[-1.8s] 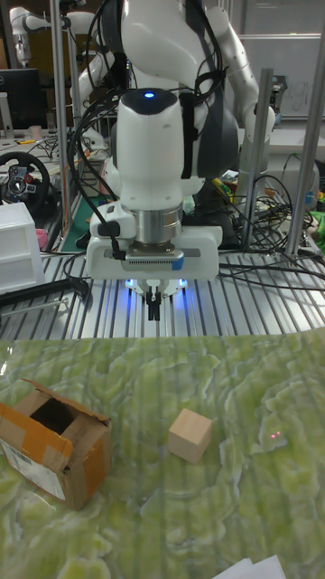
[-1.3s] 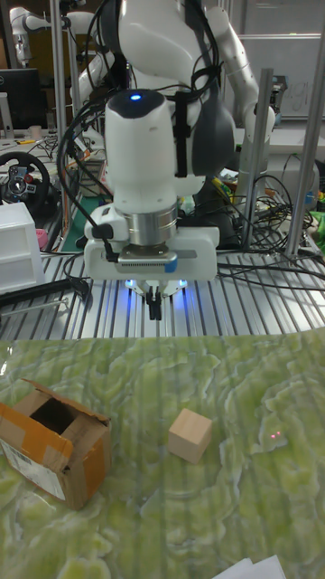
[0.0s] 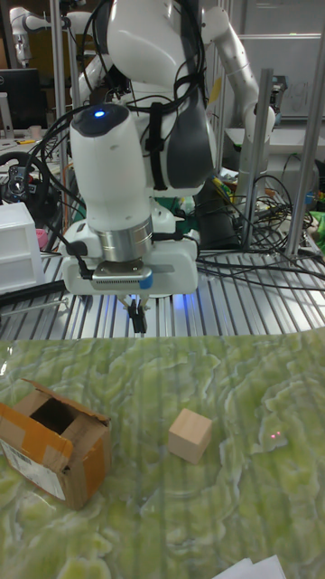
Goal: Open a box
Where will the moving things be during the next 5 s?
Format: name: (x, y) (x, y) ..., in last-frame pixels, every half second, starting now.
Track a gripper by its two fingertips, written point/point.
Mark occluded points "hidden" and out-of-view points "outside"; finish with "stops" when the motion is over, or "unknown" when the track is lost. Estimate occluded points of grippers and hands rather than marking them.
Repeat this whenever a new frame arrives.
robot gripper: (137, 332)/(143, 332) (137, 332)/(143, 333) (137, 332)/(142, 333) (130, 340)/(135, 341) (121, 350)/(127, 351) (104, 367)/(110, 368) (89, 381)/(95, 382) (71, 395)/(78, 396) (63, 406)/(69, 407) (60, 415)/(66, 416) (60, 419)/(66, 420)

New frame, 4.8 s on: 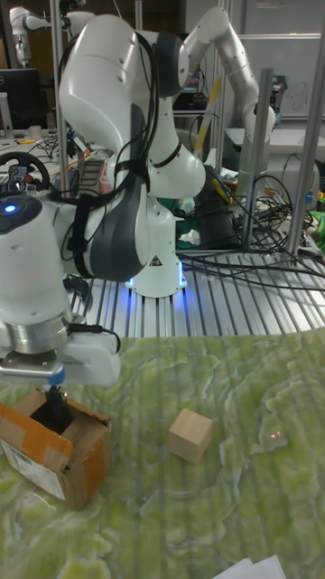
cardboard box with orange tape: (55, 444) (55, 443) (55, 443) (56, 440) stops
robot gripper: (59, 419)/(65, 420) (61, 418)/(67, 419) (63, 418)/(70, 419) (77, 404)/(84, 406) (92, 392)/(98, 393) (92, 398)/(98, 399) (93, 403)/(99, 405) (93, 407)/(100, 408) (93, 407)/(100, 409) (88, 402)/(94, 403) (81, 401)/(87, 402)

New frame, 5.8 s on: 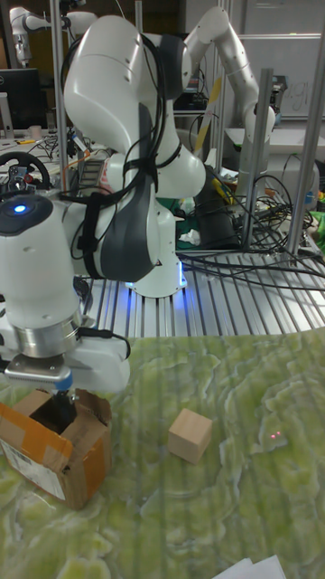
robot gripper: (66, 421)/(72, 422) (58, 431)/(64, 433) (51, 441)/(57, 443) (43, 452)/(49, 453) (34, 462)/(40, 464) (33, 473)/(39, 475) (31, 484)/(38, 486) (30, 485)/(36, 487) (31, 478)/(37, 480) (39, 464)/(45, 466) (47, 450)/(53, 451)

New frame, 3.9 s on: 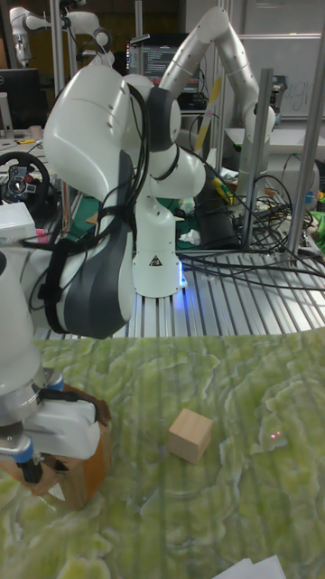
robot gripper: (29, 481)/(36, 483) (37, 467)/(44, 468) (45, 452)/(51, 454) (53, 438)/(59, 440) (50, 432)/(57, 433) (48, 427)/(54, 428) (52, 432)/(58, 433) (63, 437)/(69, 438) (77, 441)/(83, 443) (85, 448)/(91, 450) (94, 455)/(100, 458)

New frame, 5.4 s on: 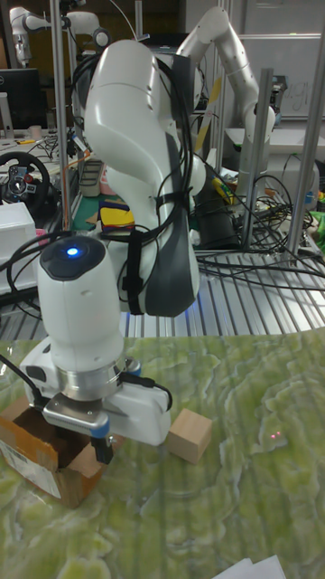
robot gripper: (101, 461)/(107, 463) (100, 459)/(107, 461) (100, 456)/(107, 459) (99, 452)/(106, 454) (95, 440)/(102, 442) (91, 427)/(99, 429) (92, 428)/(99, 430) (92, 429)/(99, 430) (92, 429)/(98, 430) (91, 428)/(98, 430) (86, 427)/(92, 430)

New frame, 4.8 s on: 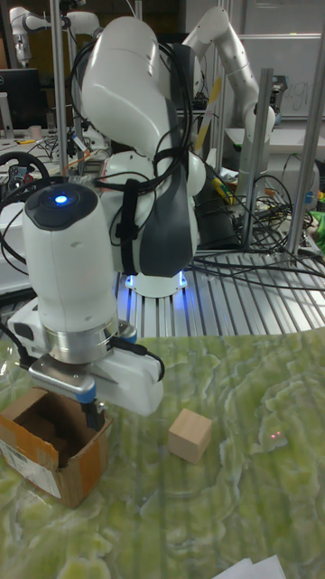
robot gripper: (91, 428)/(97, 430) (78, 427)/(84, 429) (65, 426)/(71, 428) (50, 421)/(56, 424) (39, 418)/(45, 420) (35, 417)/(40, 419) (30, 416)/(35, 418) (25, 412)/(31, 414) (21, 406)/(27, 408) (16, 405)/(22, 407) (15, 404)/(21, 406)

